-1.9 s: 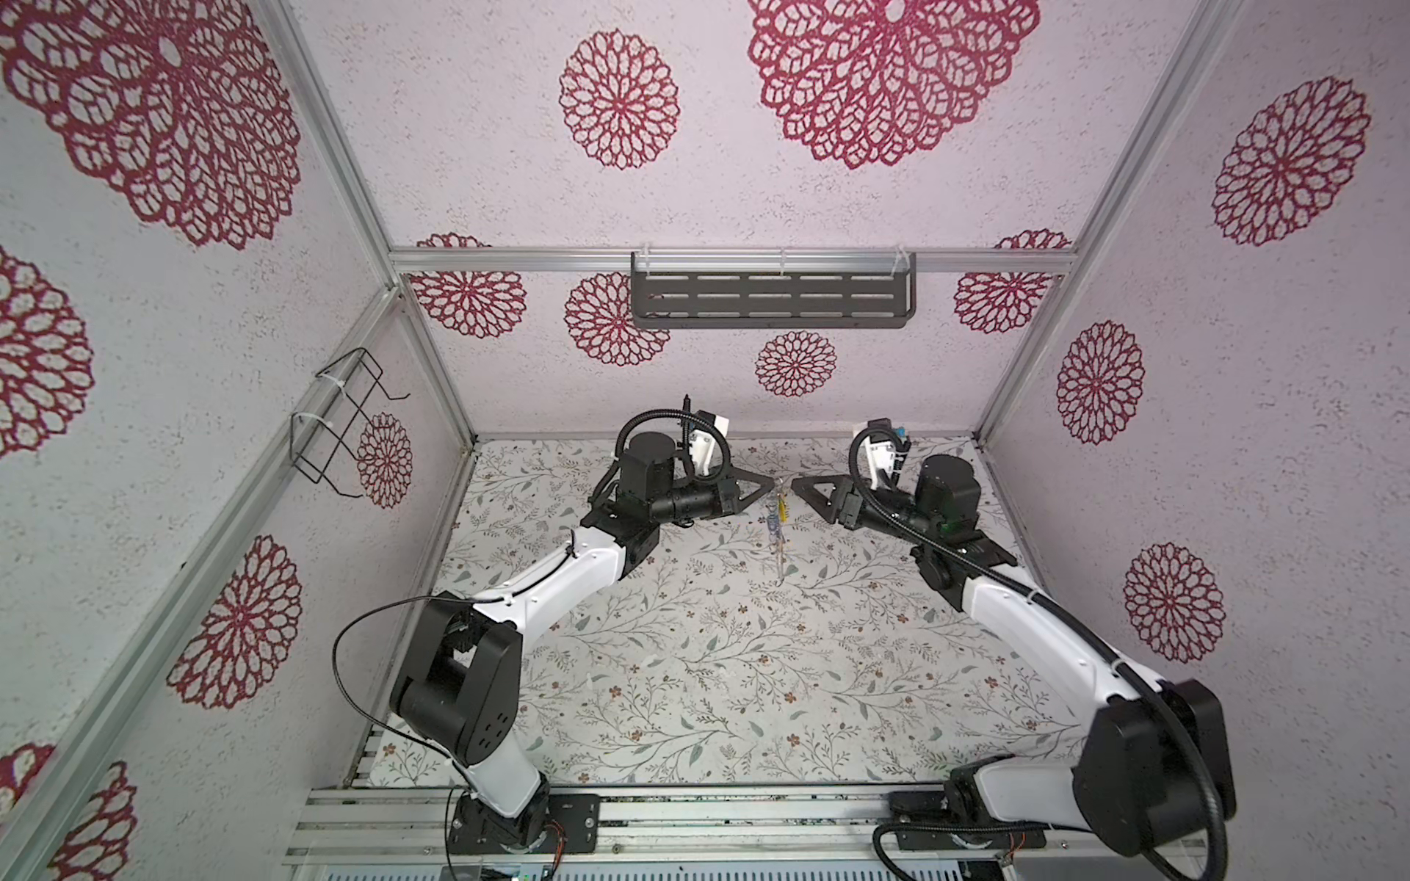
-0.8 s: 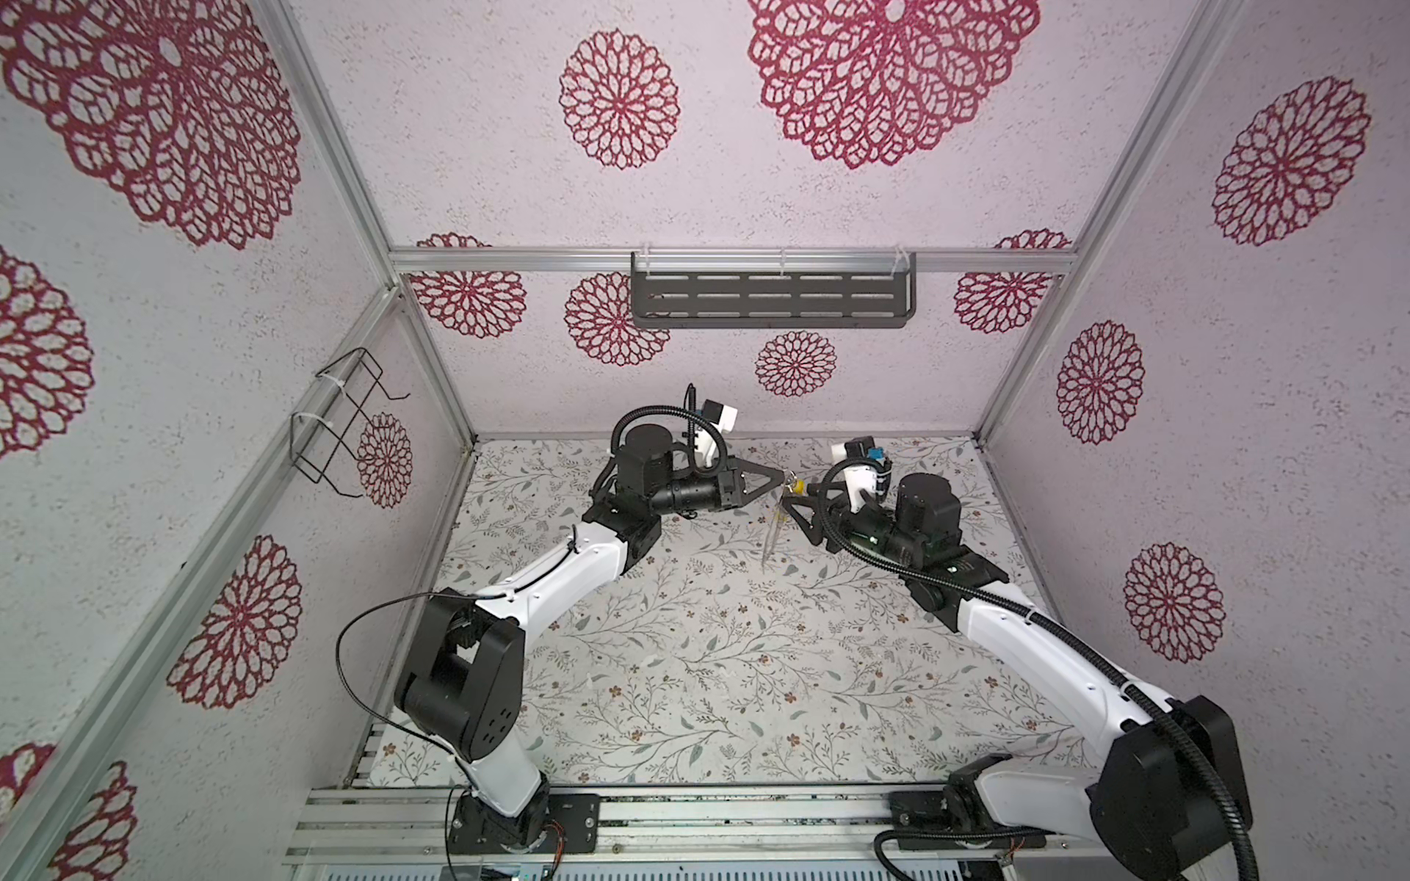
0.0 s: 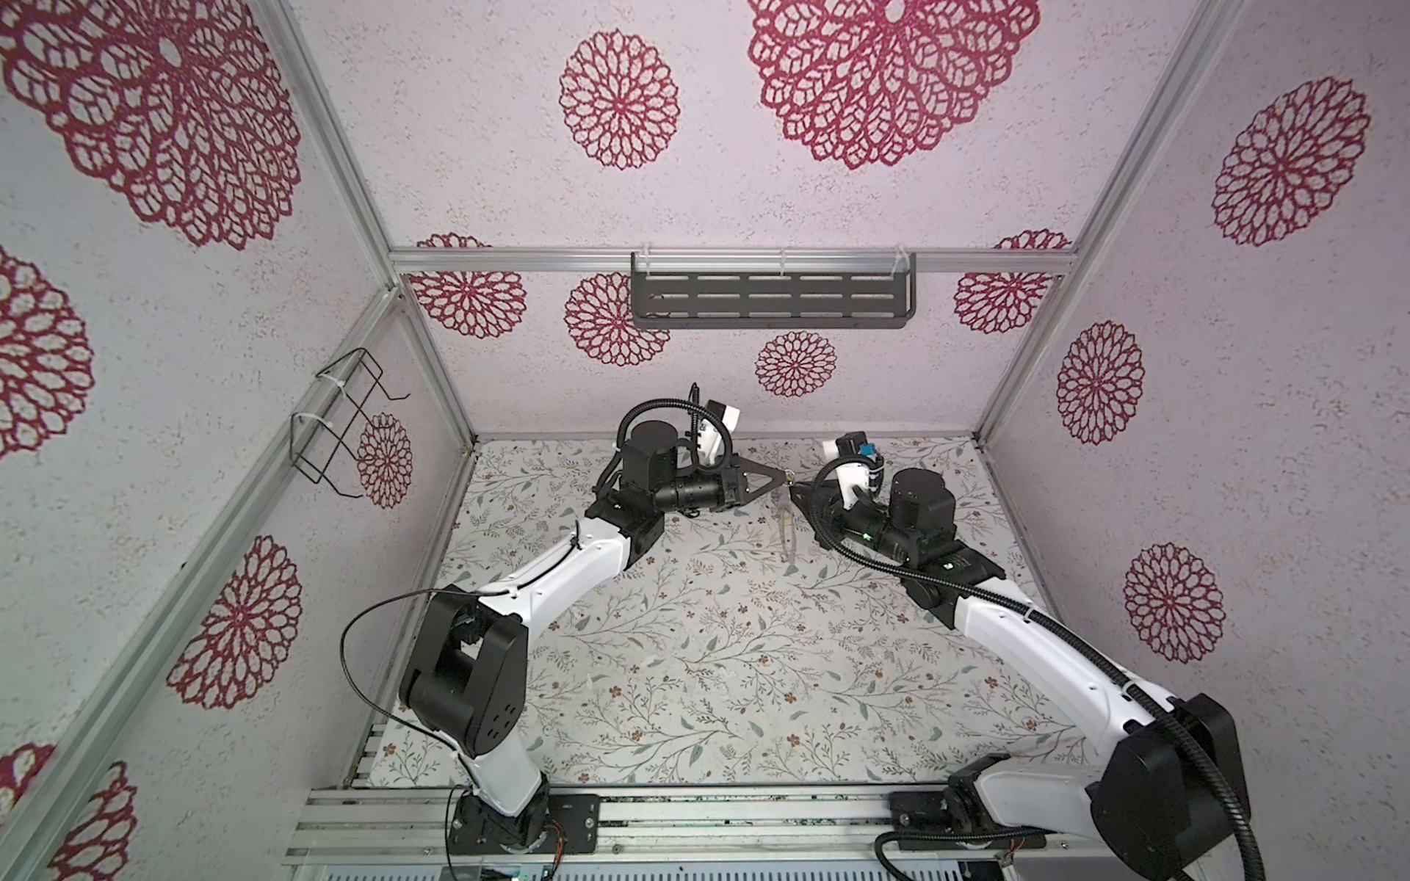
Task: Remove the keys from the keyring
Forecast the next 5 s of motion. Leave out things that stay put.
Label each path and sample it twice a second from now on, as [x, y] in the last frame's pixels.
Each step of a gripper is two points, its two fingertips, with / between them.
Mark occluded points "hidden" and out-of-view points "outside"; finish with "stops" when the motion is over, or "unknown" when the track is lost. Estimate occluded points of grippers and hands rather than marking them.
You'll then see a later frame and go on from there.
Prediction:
grey keyring with yellow and blue tagged keys: [786, 520] [784, 536] [783, 550] [789, 540] [789, 544] [778, 540] [773, 535] [779, 566] [768, 547] [767, 540] [783, 543]
robot's left gripper: [785, 478]/[785, 478] [784, 491]/[784, 491] [786, 503]/[786, 503] [788, 505]/[788, 506] [780, 502]/[780, 502] [776, 484]/[777, 485] [764, 458]/[765, 458] [753, 455]/[753, 455] [731, 483]/[745, 494] [747, 486]/[761, 498] [775, 499]/[786, 512]
robot's right gripper: [788, 490]/[794, 486] [807, 504]/[808, 503] [808, 503]/[810, 502] [803, 497]/[804, 496] [805, 500]/[807, 500] [799, 498]/[801, 498] [785, 517]/[787, 516] [788, 529]/[790, 529] [791, 502]/[792, 501] stops

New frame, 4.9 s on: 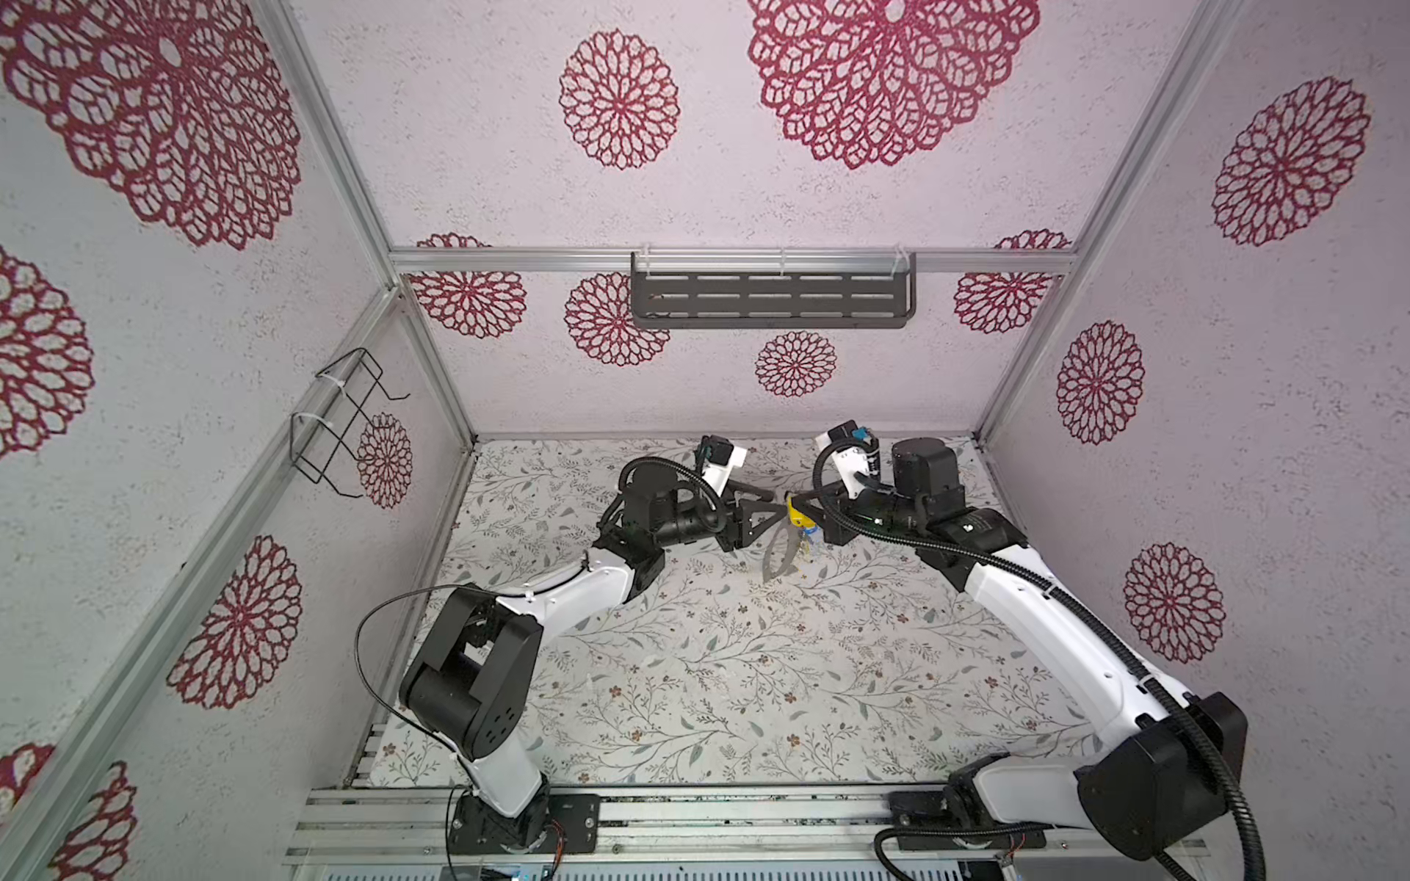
grey keyring with yellow and blue tagged keys: [784, 544] [779, 541] [773, 537] [778, 537] [815, 542] [797, 544] [779, 546] [775, 555] [778, 548] [782, 554] [783, 562]

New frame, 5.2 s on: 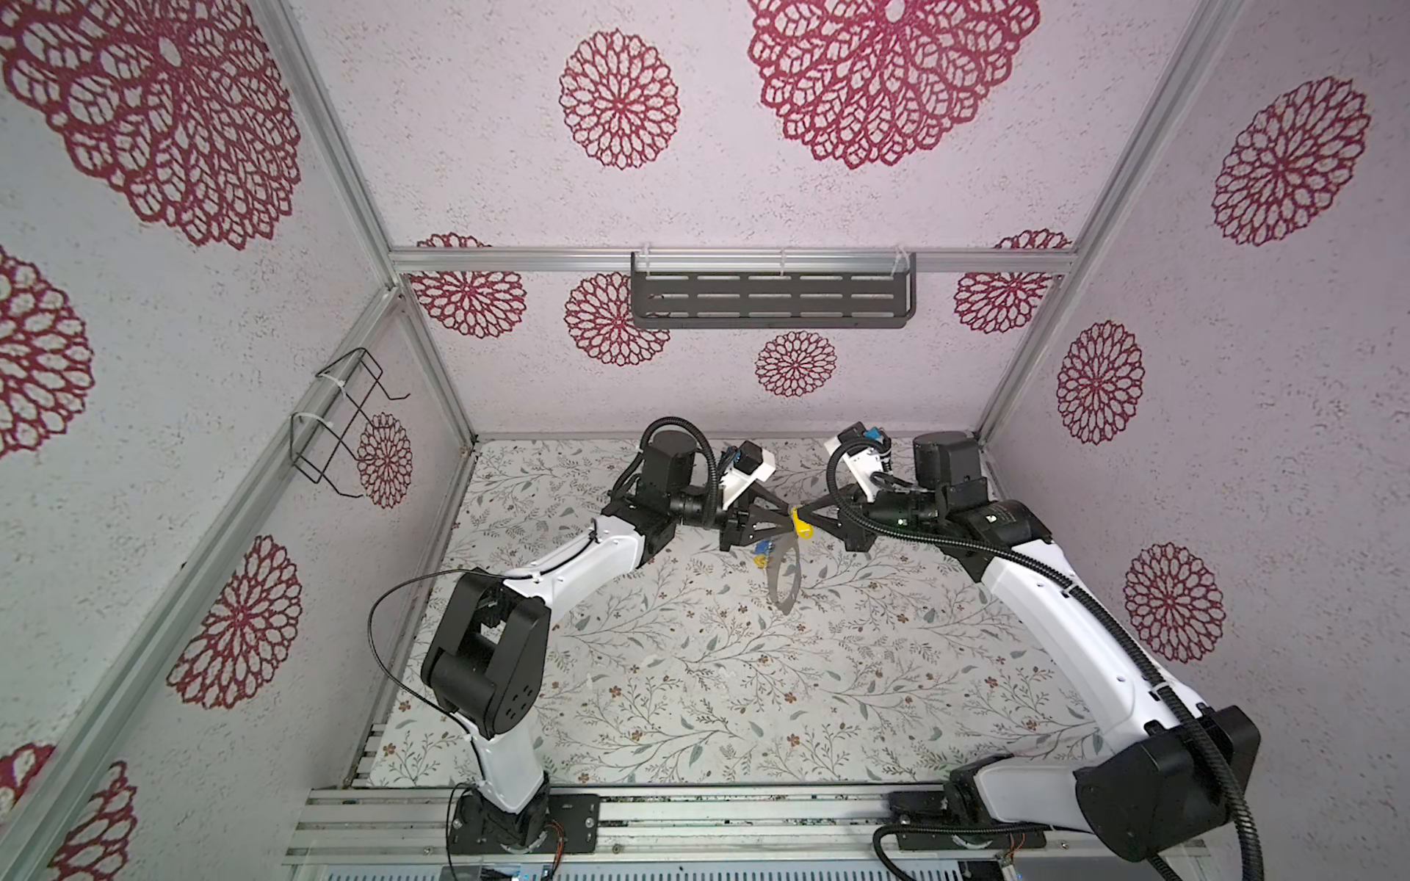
robot's left gripper: [794, 514]/[795, 527] [797, 516]/[797, 516] [795, 506]/[795, 506] [804, 490]/[804, 490] [806, 486]/[806, 486] [795, 522]/[795, 522] [793, 529]/[794, 530] [792, 526]/[792, 527] [797, 493]/[798, 494] [798, 501]/[798, 501] [795, 505]/[795, 505]
robot's right gripper: [800, 512]/[801, 512] [805, 505]/[806, 505] [821, 508]/[822, 507] [829, 501]/[830, 501] [826, 502]/[827, 501] [817, 515]/[818, 514] [814, 522]/[815, 521] [812, 519]/[813, 518] [819, 488]/[821, 488] [810, 489]/[811, 489] [826, 489]/[827, 489]

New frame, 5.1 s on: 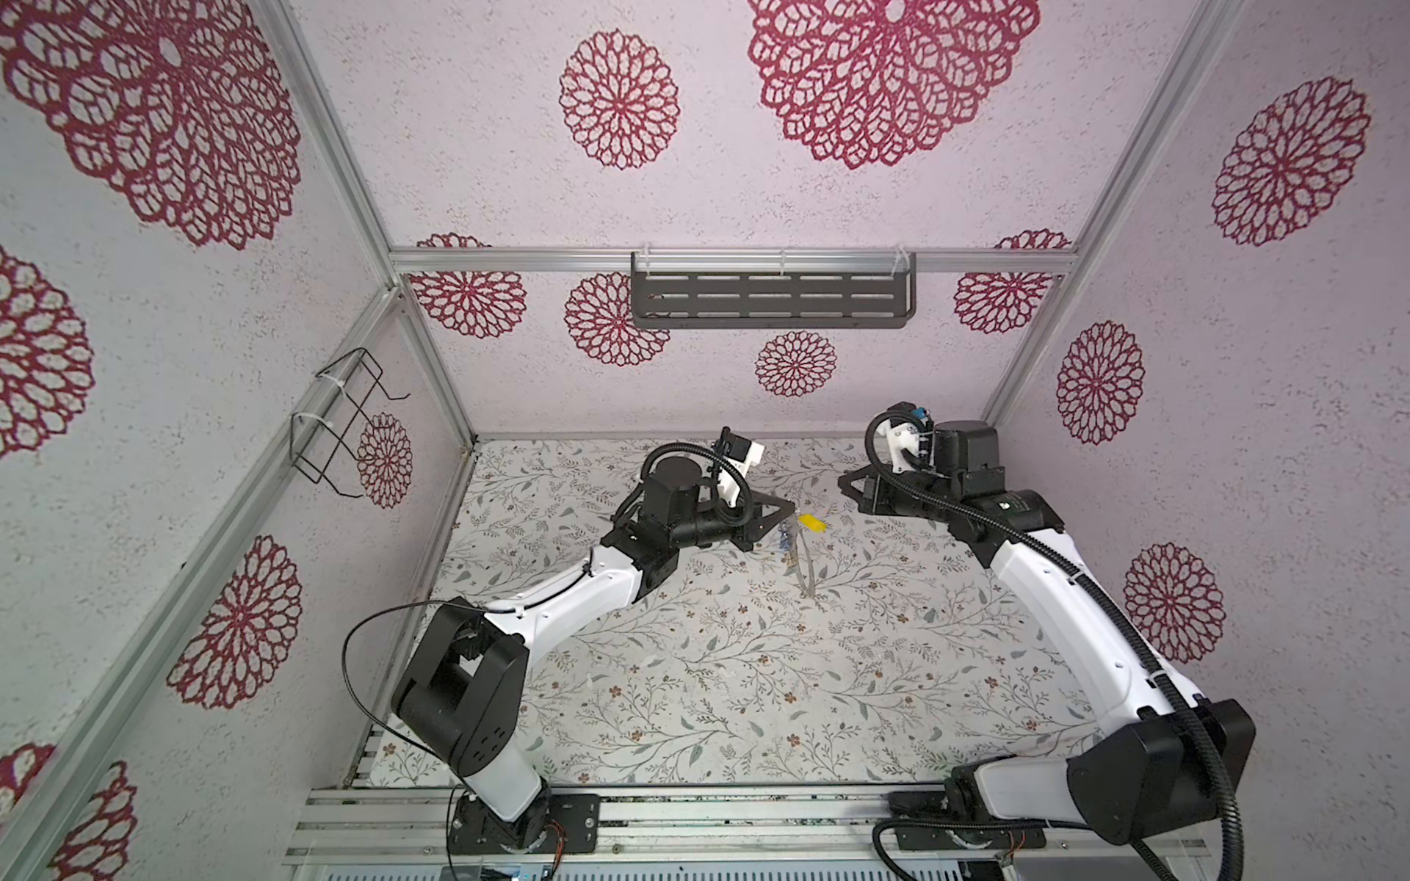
grey keyring with yellow and blue tagged keys: [802, 546] [779, 526] [786, 513] [777, 508] [782, 514] [797, 524] [791, 541] [788, 538] [778, 520] [769, 508] [768, 500]
robot's left gripper: [791, 506]/[792, 507] [789, 479]/[789, 479] [790, 465]/[791, 465] [789, 464]/[789, 464] [788, 465]/[788, 465] [797, 479]/[797, 480] [790, 497]/[790, 498] [790, 487]/[790, 487] [792, 469]/[792, 469] [788, 452]/[788, 452] [788, 447]/[788, 447]
robot's right gripper: [838, 483]/[839, 483] [836, 500]/[837, 500] [798, 496]/[812, 487] [786, 484]/[794, 477] [804, 482]/[805, 482] [810, 468]/[812, 468] [807, 492]/[809, 491] [805, 498]/[806, 498] [795, 491]/[796, 491] [783, 481]/[784, 480] [784, 476]/[786, 476]

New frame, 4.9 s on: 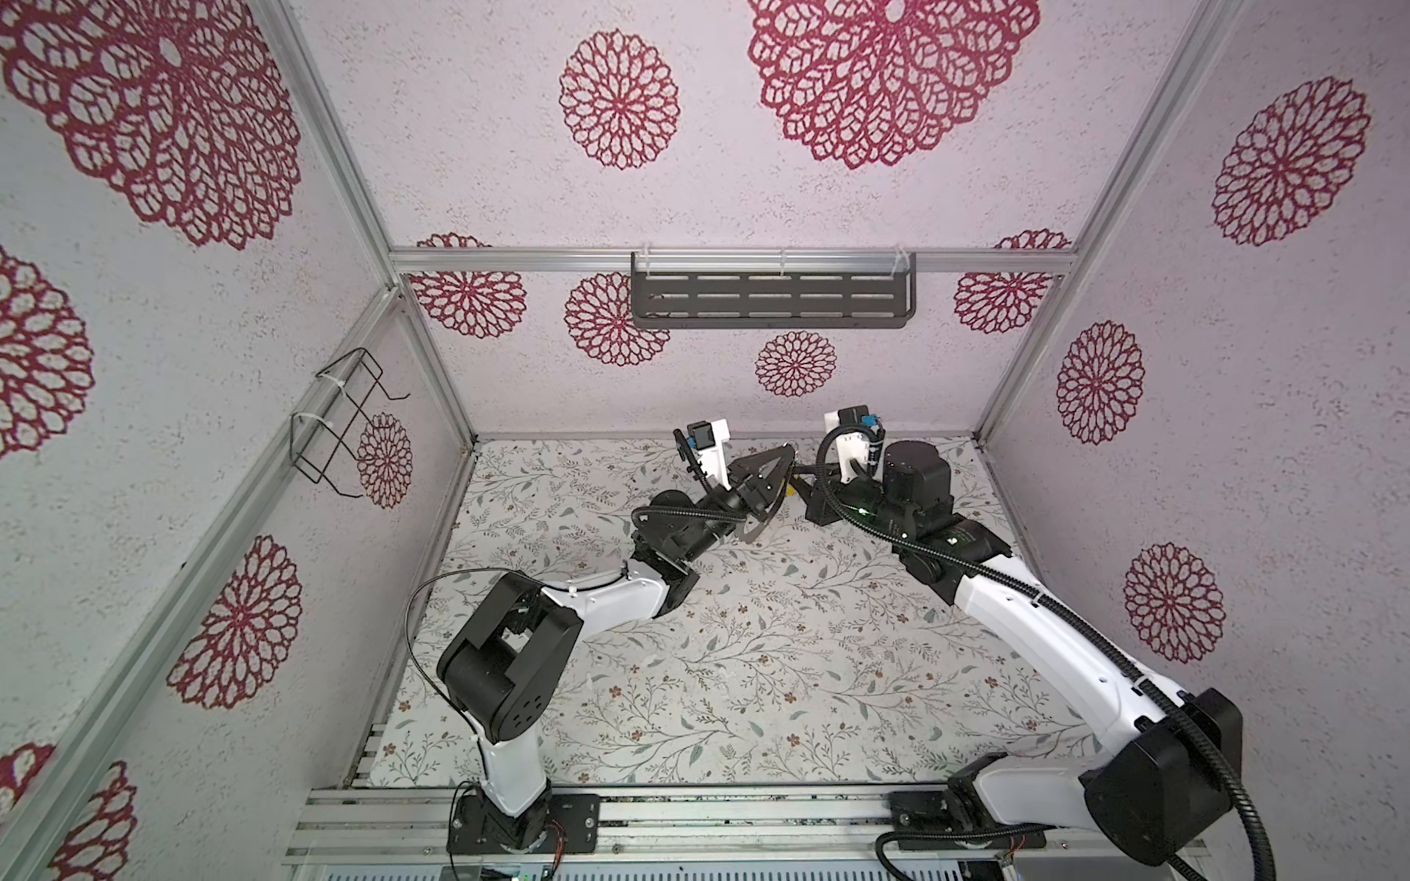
grey keyring with yellow and blue tagged keys: [767, 500] [773, 500] [787, 500] [778, 498] [775, 483] [771, 455] [794, 455] [785, 450] stops
robot's left gripper: [788, 446]/[788, 446] [790, 448]/[790, 448] [794, 450]/[794, 450] [795, 442]/[796, 442] [782, 427]/[782, 427] [780, 409]/[780, 409] stops
robot's right gripper: [783, 476]/[784, 476] [788, 477]/[790, 476] [808, 469]/[809, 468] [793, 474]/[795, 474] [812, 499]/[830, 491] [842, 431]/[849, 430] [824, 398]/[827, 399] [801, 396]/[804, 396] [797, 405]/[797, 405] [798, 430]/[798, 430] [838, 402]/[843, 402]

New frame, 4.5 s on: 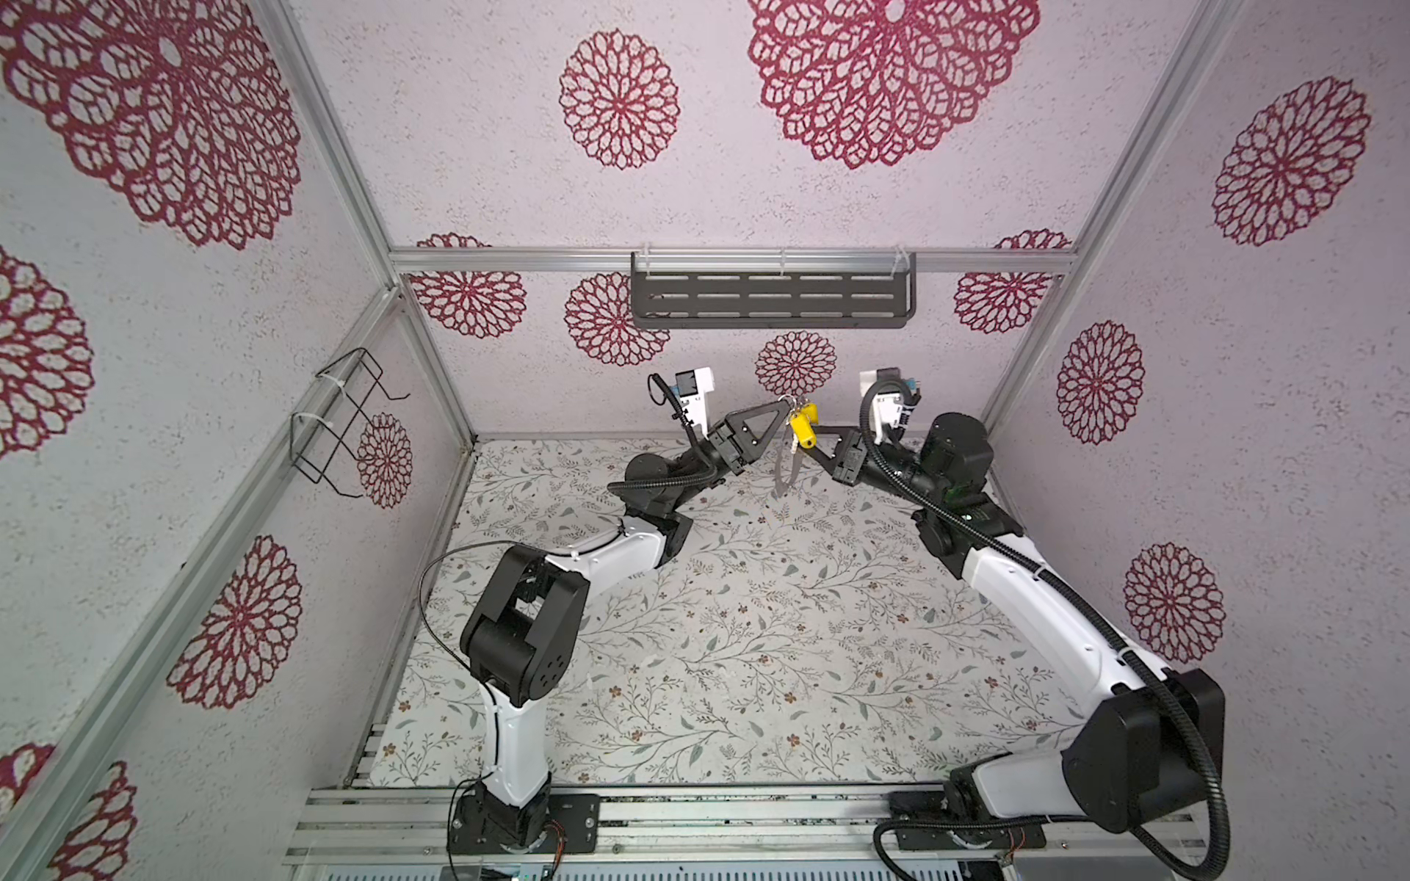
grey keyring with yellow and blue tagged keys: [789, 447] [784, 449] [780, 452] [789, 456] [804, 458] [794, 496] [787, 533] [789, 566] [786, 571] [804, 577] [844, 570]
robot's left gripper: [786, 404]/[786, 404] [790, 408]/[790, 408] [795, 412]/[795, 412] [795, 414]/[795, 414] [795, 414]/[795, 414] [795, 415]/[795, 415] [793, 509]/[793, 509] [784, 526]/[785, 527] stops
robot's right gripper: [798, 430]/[798, 430] [838, 402]/[843, 402] [797, 397]/[799, 396] [794, 412]/[799, 410] [795, 410]/[797, 409] [796, 412]/[796, 411] [797, 509]/[799, 509] [790, 526]/[791, 525] [784, 531]/[785, 531] [780, 542]/[781, 542] [816, 527]/[817, 527]

